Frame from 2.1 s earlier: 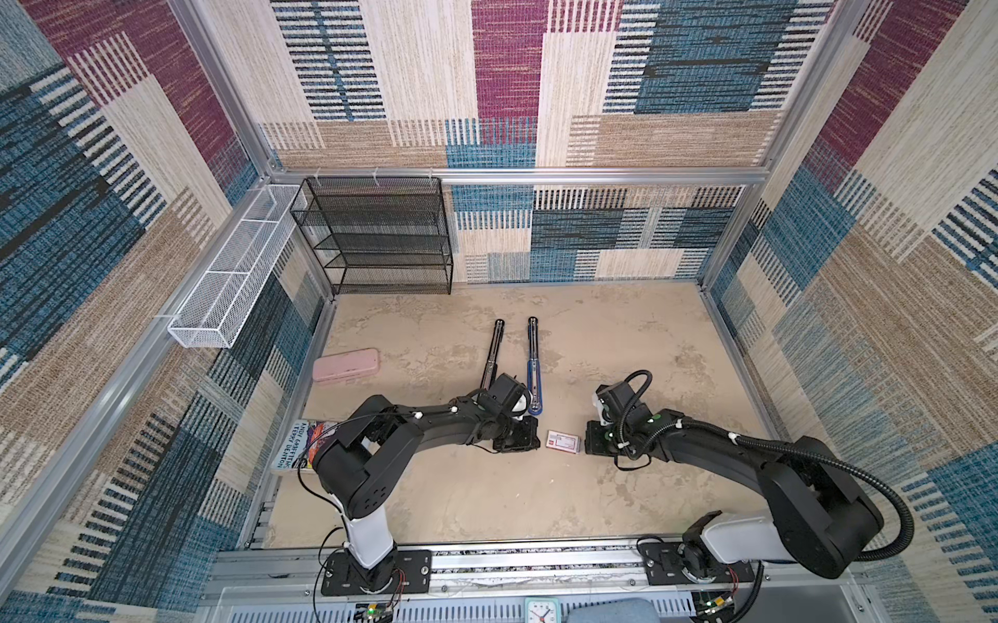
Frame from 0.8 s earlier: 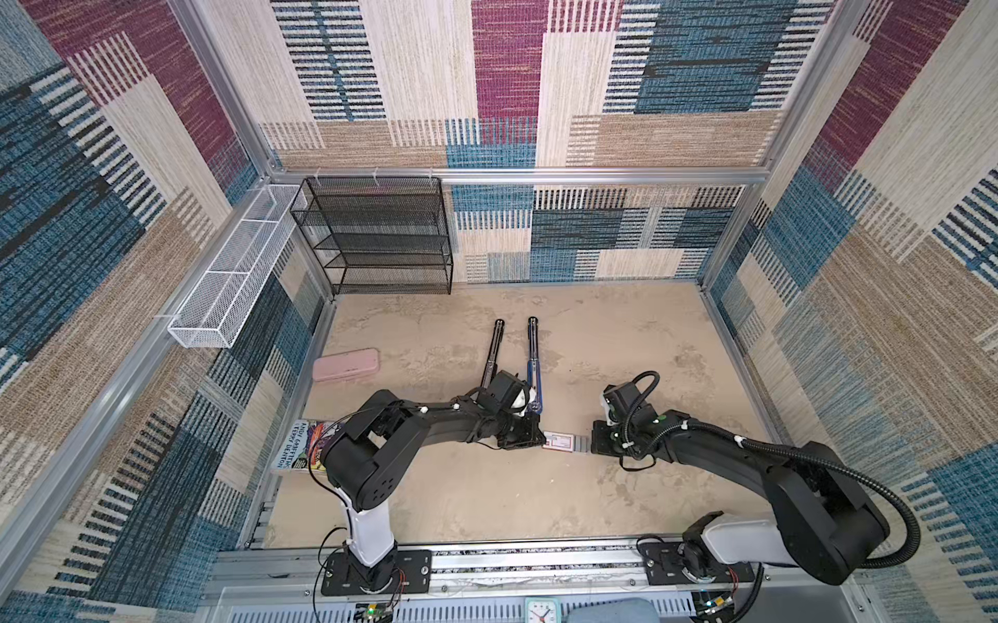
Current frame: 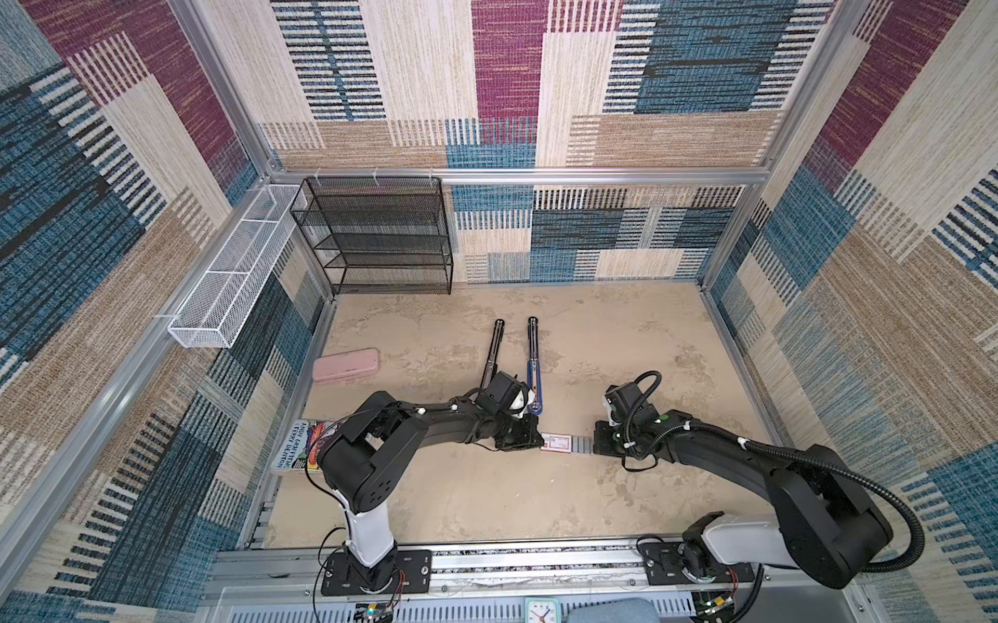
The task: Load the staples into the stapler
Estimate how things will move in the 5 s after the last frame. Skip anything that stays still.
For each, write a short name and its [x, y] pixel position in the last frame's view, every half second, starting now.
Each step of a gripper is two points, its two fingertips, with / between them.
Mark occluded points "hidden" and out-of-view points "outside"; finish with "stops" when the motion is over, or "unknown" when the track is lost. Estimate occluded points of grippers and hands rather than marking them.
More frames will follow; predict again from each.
silver staple strip: [588, 445] [587, 445] [586, 445] [586, 445] [585, 445] [571, 427] [554, 405] [543, 394] [541, 402] stops
robot's left gripper: [542, 444]/[543, 444] [538, 445]/[542, 444] [525, 445]/[533, 444] [523, 446]/[531, 445] [522, 449]/[530, 448] [523, 441]/[531, 440] [510, 395]/[519, 392] [517, 379]/[519, 379] [536, 388]/[537, 390] [541, 394]/[542, 395] [542, 394]/[543, 395]
robot's right gripper: [597, 443]/[597, 443] [593, 435]/[600, 436] [589, 434]/[594, 435] [586, 445]/[593, 445] [588, 447]/[589, 447] [589, 439]/[589, 439] [567, 410]/[568, 410] [542, 395]/[543, 395] [544, 404]/[544, 404] stops

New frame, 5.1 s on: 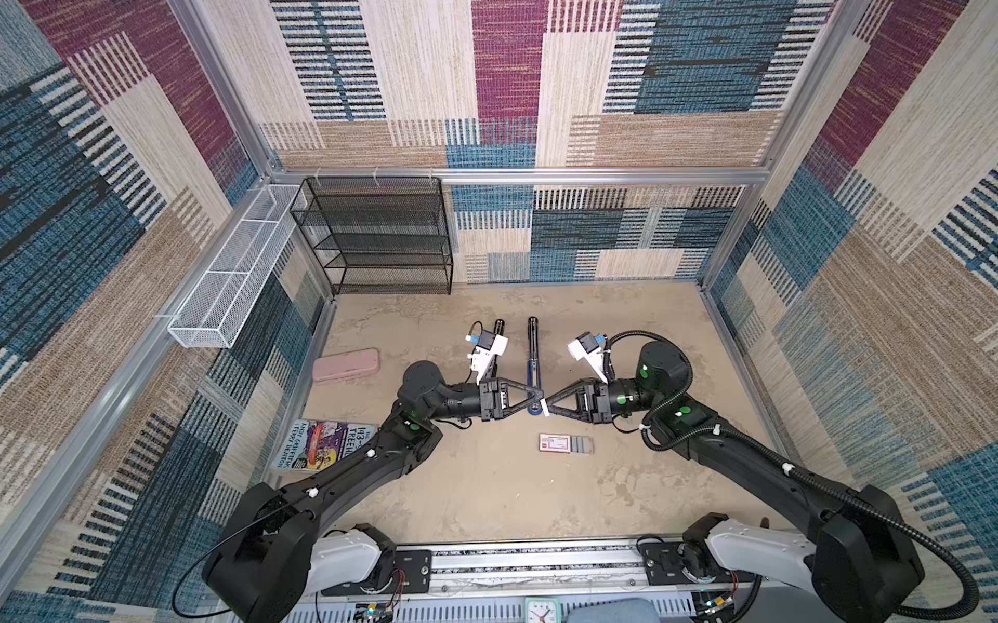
silver staple strip: [544, 407] [531, 404] [513, 397] hidden hidden hidden hidden hidden hidden hidden hidden
robot's left gripper: [542, 394]/[542, 395] [531, 393]/[533, 394] [495, 383]/[499, 383] [491, 362]/[495, 363] [490, 359]/[494, 359] [491, 360]/[495, 361] [488, 362]/[492, 363] [488, 361]/[492, 362] [488, 364]/[491, 365] stops
robot's right gripper: [545, 406]/[544, 404] [558, 398]/[559, 397] [557, 403]/[563, 403] [557, 413]/[563, 413] stops

